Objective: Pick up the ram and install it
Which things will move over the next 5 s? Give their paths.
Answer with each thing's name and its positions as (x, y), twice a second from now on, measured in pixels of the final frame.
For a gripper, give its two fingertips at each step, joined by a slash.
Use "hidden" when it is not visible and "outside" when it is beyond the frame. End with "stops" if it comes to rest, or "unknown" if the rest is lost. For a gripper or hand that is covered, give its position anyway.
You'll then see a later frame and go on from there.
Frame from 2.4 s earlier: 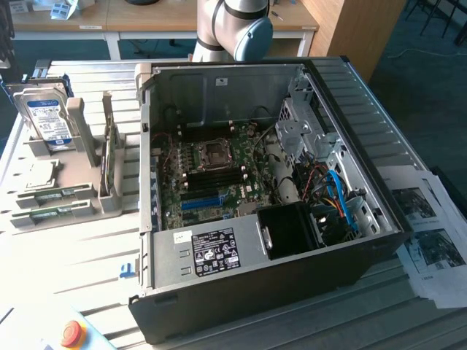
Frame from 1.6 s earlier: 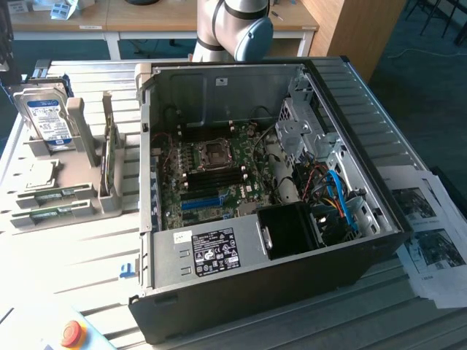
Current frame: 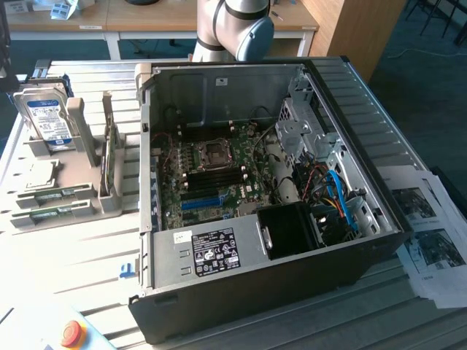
black robot gripper: (11, 90)/(9, 91) (10, 92)/(8, 94) (9, 96)/(7, 97) (8, 98)/(6, 100) (7, 101)/(5, 102) (7, 101)/(5, 102) (8, 101)/(5, 102) (8, 101)/(6, 102) (9, 103)/(7, 105) (11, 105)/(9, 107) (12, 108)/(10, 109)

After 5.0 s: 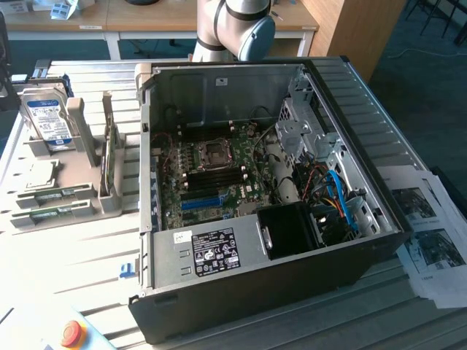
black robot gripper: (12, 108)/(10, 109) (14, 110)/(11, 111) (15, 112)/(12, 113) (16, 114)/(13, 115) (17, 116)/(15, 117) (17, 116)/(15, 117) (17, 116)/(15, 117) (17, 114)/(14, 119) (18, 110)/(14, 122) stops

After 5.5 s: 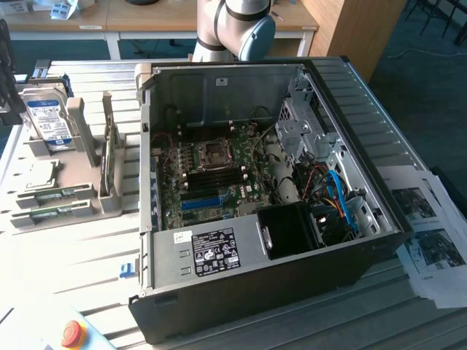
black robot gripper: (17, 112)/(13, 125) (16, 113)/(13, 126) (16, 114)/(12, 127) (16, 114)/(12, 128) (17, 116)/(13, 129) (18, 117)/(14, 131) (19, 119)/(15, 132) (20, 120)/(16, 133) (20, 122)/(17, 135) (21, 124)/(18, 137) (23, 126)/(19, 139)

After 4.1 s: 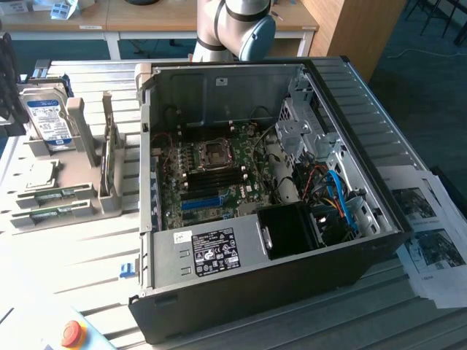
black robot gripper: (20, 122)/(17, 136) (21, 124)/(18, 137) (23, 127)/(19, 140) (24, 129)/(20, 142) (25, 130)/(21, 143) (26, 132)/(22, 145) (27, 134)/(23, 147) (28, 136)/(24, 149) (28, 138)/(25, 151) (29, 140)/(26, 153) (30, 141)/(27, 155)

